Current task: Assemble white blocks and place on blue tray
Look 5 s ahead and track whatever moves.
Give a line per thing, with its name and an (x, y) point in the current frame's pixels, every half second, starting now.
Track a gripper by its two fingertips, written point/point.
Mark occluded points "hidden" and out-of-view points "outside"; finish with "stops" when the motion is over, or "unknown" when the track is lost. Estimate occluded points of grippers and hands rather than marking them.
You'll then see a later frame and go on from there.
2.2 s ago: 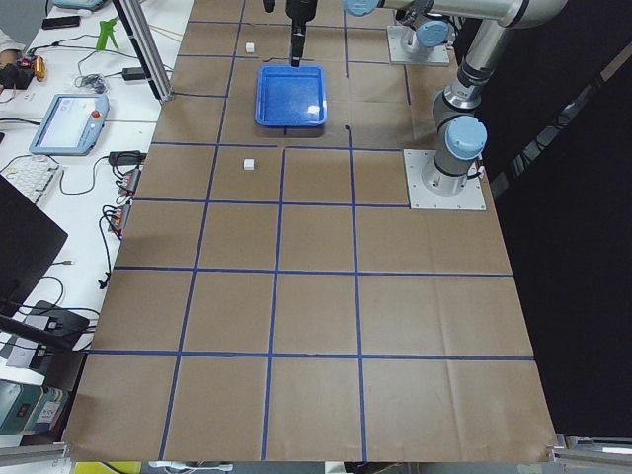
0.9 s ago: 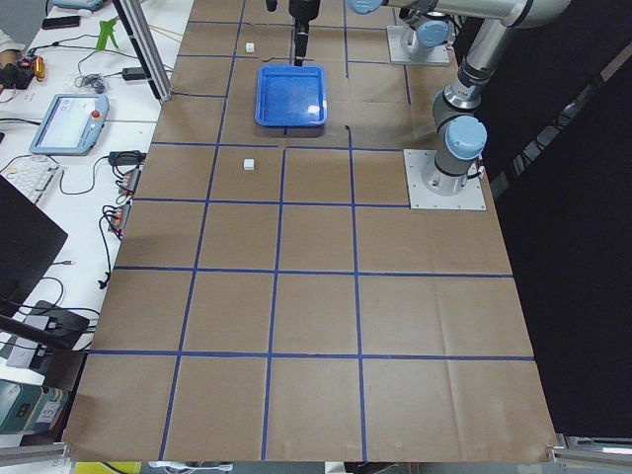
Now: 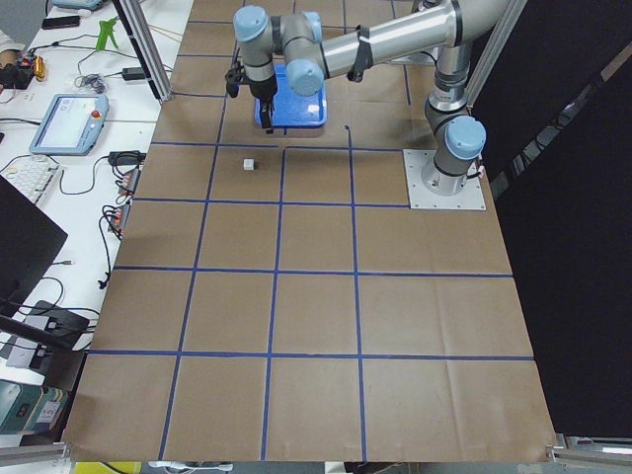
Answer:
white block: (249, 164) (249, 164) (249, 164) (249, 164) (257, 142) (267, 118) (277, 98) (288, 96) (294, 95) stops
white block: hidden (250, 47) (250, 47) (250, 47) (250, 47) (250, 47) (250, 47) (250, 47) (249, 43) (246, 34) (244, 24)
robot's left gripper: (272, 133)/(273, 112) (253, 168)/(255, 148) (249, 175)/(251, 155) (251, 171)/(254, 157) (250, 164)/(252, 157) (260, 124)/(264, 118) (281, 99)/(289, 96) (291, 96)/(299, 96) stops
robot's right gripper: outside outside outside (255, 9)/(233, 10) (256, 29)/(235, 29) (258, 45)/(238, 44) (260, 51)/(241, 51) (258, 52)/(241, 52) (252, 53)/(243, 53) (247, 45)/(240, 45) (248, 27)/(240, 26)

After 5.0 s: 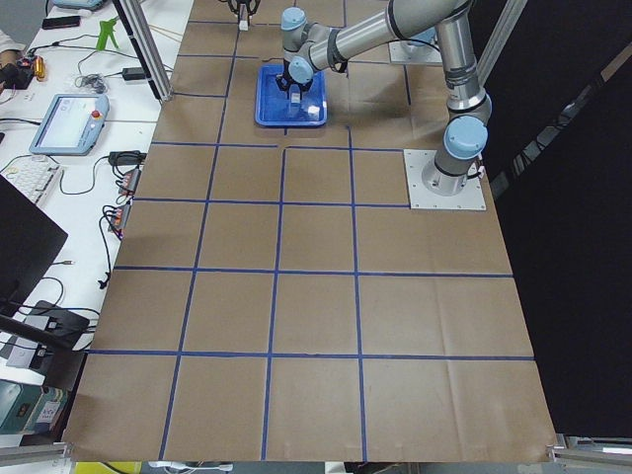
white block: (244, 25) (253, 19) (261, 14) (268, 28) (277, 55) (286, 72) (293, 84) (294, 87) stops
robot's left gripper: (288, 100)/(300, 100) (283, 90)/(302, 91) (292, 68)/(313, 66) (311, 52)/(334, 49) (309, 52)/(328, 39) (313, 53)/(316, 36) (311, 56)/(311, 38) (310, 57)/(309, 38) (306, 55)/(305, 37) stops
robot's right gripper: (247, 28)/(239, 27) (258, 17)/(250, 17) (265, 20)/(257, 20) (271, 33)/(263, 33) (282, 64)/(273, 63) (293, 83)/(285, 81) (297, 92)/(289, 90) (300, 96)/(292, 95) stops

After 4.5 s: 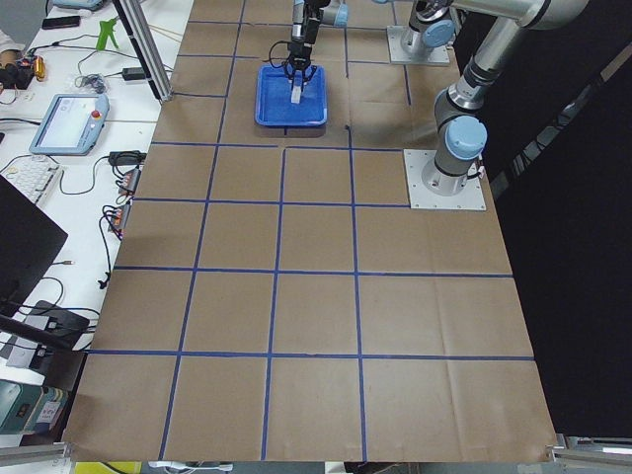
robot's right gripper: (300, 96)/(292, 95) (300, 96)/(292, 95) (300, 97)/(292, 96) (300, 97)/(292, 96) (300, 97)/(292, 96) (300, 97)/(291, 96) (301, 97)/(291, 96) (301, 97)/(290, 95) (296, 90)/(277, 86) (287, 65)/(265, 62) (281, 23)/(264, 20)

